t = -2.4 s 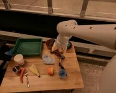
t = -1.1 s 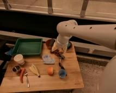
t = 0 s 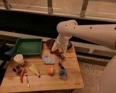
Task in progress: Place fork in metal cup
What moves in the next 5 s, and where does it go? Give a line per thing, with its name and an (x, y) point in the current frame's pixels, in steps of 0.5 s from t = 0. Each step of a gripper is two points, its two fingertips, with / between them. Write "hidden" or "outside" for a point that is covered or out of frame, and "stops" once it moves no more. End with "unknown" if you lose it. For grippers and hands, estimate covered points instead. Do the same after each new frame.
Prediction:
robot's right gripper: (54, 50)/(65, 51) (50, 51)/(62, 52) (40, 54)/(52, 53) (29, 59)/(41, 56) (26, 61)/(39, 58) (26, 64)/(38, 60) (24, 73)/(36, 69) (22, 76)/(35, 71) (22, 76)/(34, 72) (19, 79)/(31, 75) (17, 79)/(30, 75)

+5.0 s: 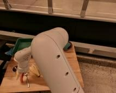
metal fork: (27, 80) (27, 80) (27, 80) (27, 80) (28, 80) (29, 80) (29, 80) (28, 80) (29, 75) (30, 64) (29, 59)
robot's right gripper: (17, 79)/(30, 75) (19, 78)/(32, 74) (25, 77)/(36, 73) (24, 77)/(35, 74) (23, 78)/(35, 75) (25, 78)/(34, 75) (29, 77)/(31, 76) (28, 78)/(28, 77) (29, 74)/(29, 74) (31, 63)/(31, 63) (30, 55)/(31, 55)

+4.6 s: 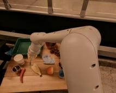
metal fork: (30, 61) (29, 58) (29, 58) (21, 55) (15, 52) (13, 51) (13, 55) (13, 59) (15, 63) (17, 65) (17, 66)
robot's right gripper: (31, 61)/(32, 61) (30, 55)/(31, 55) (30, 55)/(31, 55) (23, 52)/(23, 51) (15, 49)/(16, 49) (12, 48)/(13, 48) (13, 50)/(13, 49) (13, 55)/(14, 55) (15, 60)/(15, 60) (17, 62)/(18, 62) (14, 64)/(20, 62)

